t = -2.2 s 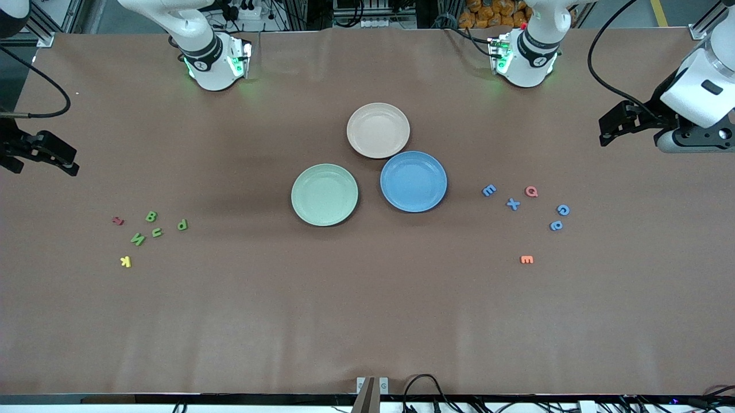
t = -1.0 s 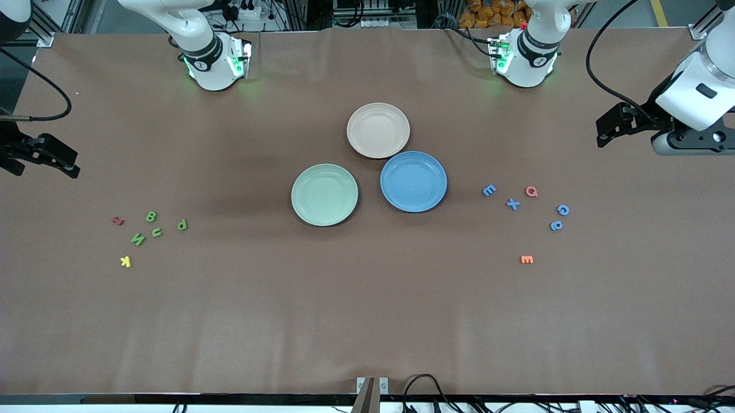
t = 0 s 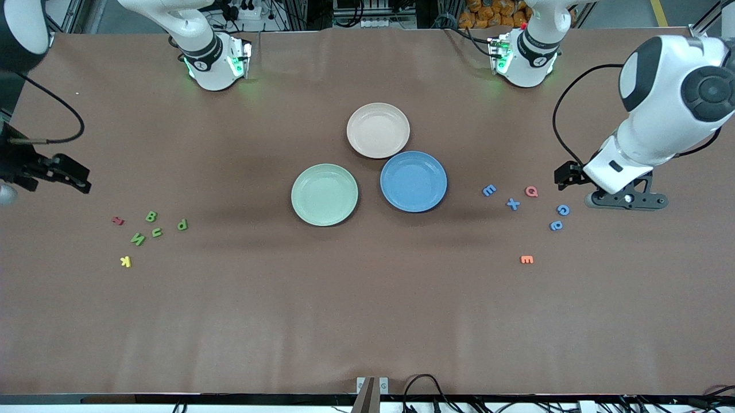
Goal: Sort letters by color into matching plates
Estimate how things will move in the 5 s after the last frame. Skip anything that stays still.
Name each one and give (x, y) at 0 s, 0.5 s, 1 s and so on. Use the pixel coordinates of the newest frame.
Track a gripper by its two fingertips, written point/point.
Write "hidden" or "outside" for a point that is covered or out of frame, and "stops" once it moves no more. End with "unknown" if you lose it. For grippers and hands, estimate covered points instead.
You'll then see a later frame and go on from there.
robot's left gripper: (561, 188)/(602, 190) (549, 199)/(586, 209) (545, 208)/(580, 220) (545, 216)/(579, 213) (538, 223)/(570, 219) (538, 224)/(568, 219) (543, 228)/(573, 224) (544, 230)/(574, 227) (540, 226)/(569, 224) (539, 224)/(567, 221) (541, 225)/(563, 223)
robot's right gripper: (39, 187)/(88, 189) (85, 217)/(124, 220) (132, 218)/(162, 223) (149, 224)/(175, 232) (161, 229)/(186, 237) (167, 224)/(192, 233) (169, 221)/(194, 229) (175, 223)/(192, 229) (179, 225)/(189, 228) (180, 225)/(188, 228) (190, 223)/(199, 226)

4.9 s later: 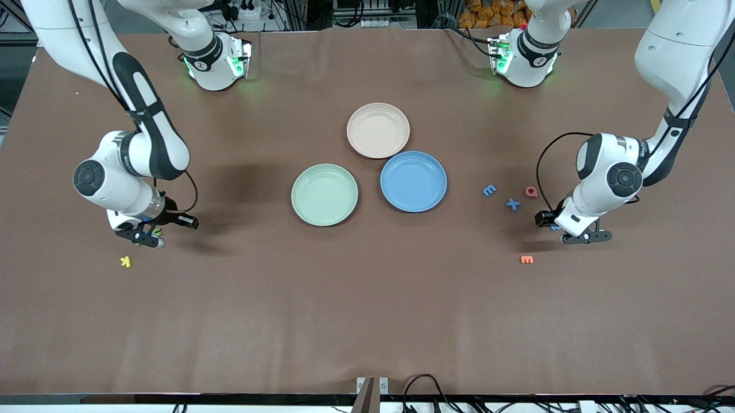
rounded blue letter: (556, 226) (556, 226) (556, 226) (552, 225) (535, 223) hidden hidden hidden hidden hidden hidden
robot's left gripper: (541, 225)/(563, 223) (544, 226)/(562, 224) (548, 227)/(560, 226) (546, 228)/(558, 227) (528, 221)/(540, 222) (511, 213)/(523, 215) (486, 204)/(498, 205) (459, 191)/(471, 191) (444, 181)/(456, 183) (427, 169)/(439, 172) (413, 162)/(425, 164)
robot's right gripper: (187, 223)/(196, 226) (226, 218)/(235, 220) (261, 206)/(270, 208) (284, 196)/(293, 199) (301, 194)/(310, 197) (295, 192)/(316, 199) (272, 201)/(299, 210) (221, 220)/(249, 229) (170, 228)/(196, 238) (147, 229)/(172, 240) (146, 231)/(169, 242)

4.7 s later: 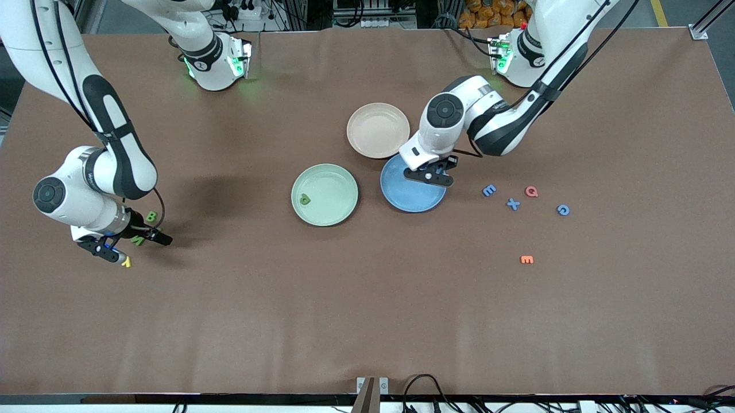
robot's left gripper: (422, 166)/(434, 168) (413, 164)/(424, 166) (405, 163)/(432, 168) (410, 167)/(440, 173) (419, 173)/(450, 178) (438, 183)/(469, 189) (448, 186)/(479, 193) (470, 197)/(500, 207) (487, 202)/(516, 215) (498, 202)/(524, 219) (502, 199)/(527, 215)
robot's right gripper: (145, 230)/(169, 241) (146, 231)/(169, 242) (145, 229)/(167, 240) (148, 226)/(170, 238) (152, 229)/(167, 237) (154, 231)/(164, 236) (153, 230)/(160, 234) (159, 229)/(166, 233) (186, 229)/(194, 233) (228, 223)/(236, 227) (270, 207)/(279, 211)

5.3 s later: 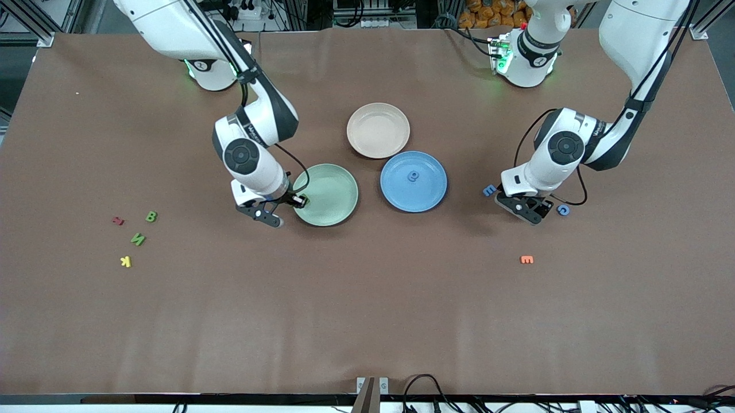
robot's left gripper: (504, 198)/(529, 214) (503, 195)/(528, 209) (504, 193)/(527, 206) (505, 194)/(525, 206) (502, 195)/(521, 205) (506, 198)/(514, 203) (508, 200)/(511, 202) (508, 200)/(511, 202) (508, 202)/(511, 204) (502, 206)/(505, 208) (474, 196)/(476, 198)
robot's right gripper: (288, 200)/(297, 204) (303, 191)/(312, 194) (306, 185)/(320, 191) (288, 186)/(315, 197) (234, 212)/(260, 222) (183, 225)/(210, 234) (142, 223)/(169, 233) (123, 219)/(149, 228) (127, 215)/(151, 225) (132, 214)/(156, 223) (138, 210)/(162, 220)

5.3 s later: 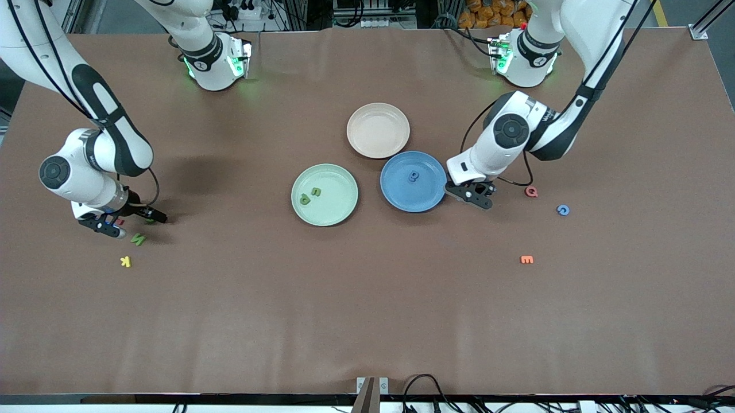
green letter B: (152, 217) (152, 217) (152, 217) (152, 217) hidden hidden hidden hidden hidden hidden (316, 198)
robot's left gripper: (460, 190)/(463, 191) (437, 178)/(440, 179) (415, 164)/(418, 165) (407, 159)/(421, 163) (404, 156)/(433, 162) (417, 164)/(446, 173) (427, 164)/(454, 179) (439, 167)/(464, 184) (453, 171)/(477, 189) (471, 176)/(494, 195) (475, 176)/(497, 195)
robot's right gripper: (140, 210)/(163, 219) (141, 212)/(161, 219) (145, 213)/(155, 217) (146, 214)/(153, 217) (154, 214)/(161, 217) (172, 216)/(180, 219) (217, 212)/(225, 214) (266, 193)/(274, 196) (292, 183)/(300, 186) (307, 185)/(315, 188) (301, 184)/(320, 192)

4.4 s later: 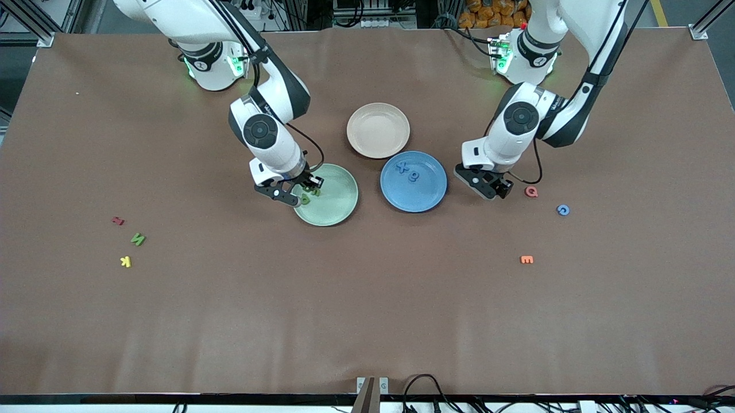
robot's left gripper: (468, 176)/(491, 194) (476, 176)/(498, 195) (475, 177)/(496, 196) (476, 180)/(495, 196) (482, 184)/(499, 199) (482, 187)/(497, 200) (486, 193)/(492, 199) (486, 195)/(492, 201) (482, 195)/(489, 200) (459, 187)/(467, 192) (434, 177)/(441, 181)
robot's right gripper: (305, 184)/(312, 187) (304, 184)/(319, 190) (288, 187)/(314, 199) (252, 206)/(279, 217) (211, 219)/(237, 230) (164, 222)/(189, 234) (139, 223)/(165, 234) (125, 225)/(152, 234) (122, 232)/(149, 240) (123, 235)/(149, 243) (128, 239)/(144, 244)

